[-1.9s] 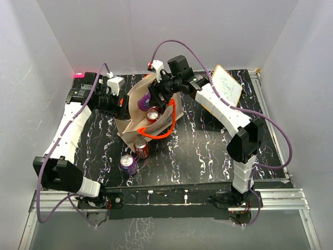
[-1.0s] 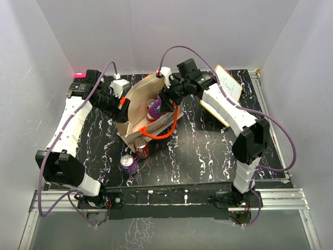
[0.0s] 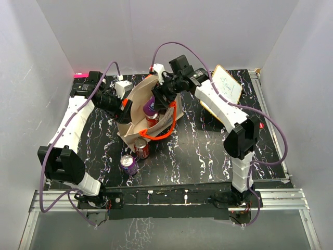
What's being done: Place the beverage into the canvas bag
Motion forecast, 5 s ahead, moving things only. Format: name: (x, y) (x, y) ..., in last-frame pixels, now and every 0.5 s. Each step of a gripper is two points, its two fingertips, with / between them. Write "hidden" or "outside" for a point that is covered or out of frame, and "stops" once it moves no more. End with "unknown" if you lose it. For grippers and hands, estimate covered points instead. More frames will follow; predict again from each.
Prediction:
purple soda can: (151, 106) (142, 110) (140, 115) (139, 119) (138, 120) (138, 120) hidden hidden (139, 121) stops
robot's left gripper: (121, 115)/(132, 123) (120, 113)/(132, 121) (116, 112)/(130, 118) (115, 111)/(129, 116) (115, 110)/(129, 115) (116, 112)/(129, 117) (116, 111)/(129, 116) (115, 110)/(128, 115) stops
robot's right gripper: (154, 108)/(160, 99) (143, 112)/(148, 103) (140, 118)/(146, 108) (138, 120)/(144, 110) (137, 122)/(144, 112) (138, 120)/(145, 110) (137, 123)/(143, 113) (135, 124)/(142, 114) (134, 124)/(141, 114) (130, 121)/(137, 110) (131, 120)/(137, 111)

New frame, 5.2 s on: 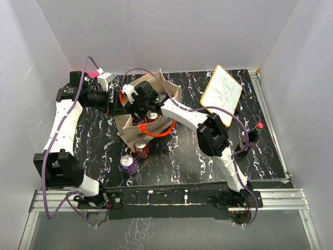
robot's left gripper: (114, 108)/(127, 112) (114, 105)/(126, 109) (108, 99)/(122, 103) (97, 106)/(114, 114) (97, 127)/(112, 139) (100, 136)/(110, 153) (111, 141)/(117, 157) (116, 147)/(119, 165) (120, 152)/(119, 170) (127, 152)/(125, 171) (132, 153)/(129, 171)
robot's right gripper: (131, 119)/(138, 110) (130, 118)/(138, 107) (130, 111)/(138, 100) (133, 104)/(141, 91) (134, 101)/(143, 89) (140, 90)/(153, 77) (148, 93)/(161, 82) (154, 81)/(168, 70) (155, 78)/(170, 66) (157, 79)/(171, 69) (161, 79)/(176, 69)

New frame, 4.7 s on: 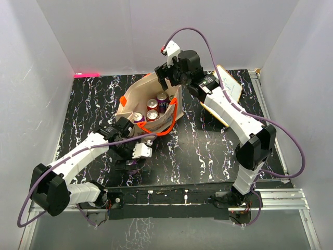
purple soda can: (131, 166) (132, 165) (134, 153) (140, 134) (147, 115) (145, 112) (138, 120) (139, 121) (141, 122) (144, 122) (146, 122)
robot's left gripper: (130, 153)/(127, 171) (132, 156)/(130, 170) (131, 144)/(130, 158) (131, 116)/(134, 132) (144, 97)/(151, 109) (136, 98)/(144, 109) (133, 111)/(137, 122) (133, 123)/(137, 134) (134, 123)/(139, 133) (139, 120)/(144, 130) (142, 120)/(148, 130)
robot's right gripper: (159, 80)/(174, 69) (161, 80)/(176, 70) (163, 78)/(178, 68) (165, 77)/(180, 66) (172, 75)/(189, 65) (185, 76)/(202, 69) (180, 83)/(195, 76) (178, 86)/(190, 77) (178, 95)/(188, 85) (180, 94)/(190, 84) (180, 93)/(192, 84)

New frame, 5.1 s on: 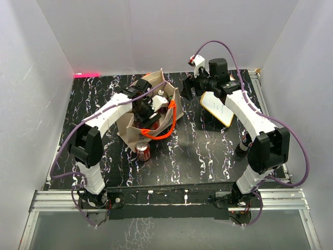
robot's left gripper: (143, 121)/(149, 130) (144, 122)/(151, 130) (148, 119)/(154, 127) (147, 119)/(153, 128) (145, 120)/(151, 129) (147, 121)/(152, 129) (147, 121)/(153, 129) (145, 121)/(152, 132) (144, 122)/(150, 131) (144, 119)/(150, 127) (134, 117)/(141, 124)

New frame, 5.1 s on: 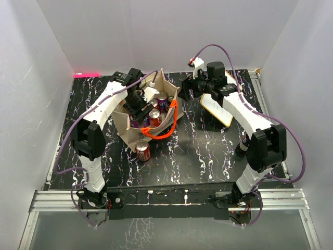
robot's left gripper: (133, 117)/(140, 124) (131, 121)/(138, 128) (128, 120)/(136, 128) (127, 117)/(136, 127) (126, 106)/(137, 118) (140, 101)/(147, 116) (153, 104)/(150, 119) (159, 106)/(151, 120) (162, 113)/(156, 122) (163, 112)/(159, 121) (164, 110)/(162, 120)

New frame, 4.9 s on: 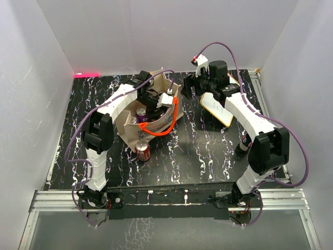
robot's left gripper: (163, 111)/(161, 120) (167, 108)/(166, 117) (167, 106)/(166, 113) (166, 103)/(165, 117) (164, 99)/(163, 115) (156, 97)/(158, 114) (151, 104)/(152, 122) (150, 112)/(152, 129) (150, 102)/(156, 118) (143, 85)/(156, 99) (143, 93)/(152, 110)
robot's right gripper: (182, 92)/(194, 84) (182, 92)/(195, 85) (182, 92)/(195, 85) (182, 92)/(195, 85) (182, 94)/(194, 86) (174, 91)/(185, 82) (175, 106)/(185, 99) (178, 109)/(189, 101) (178, 96)/(191, 86) (230, 98)/(250, 93) (233, 114)/(252, 110)

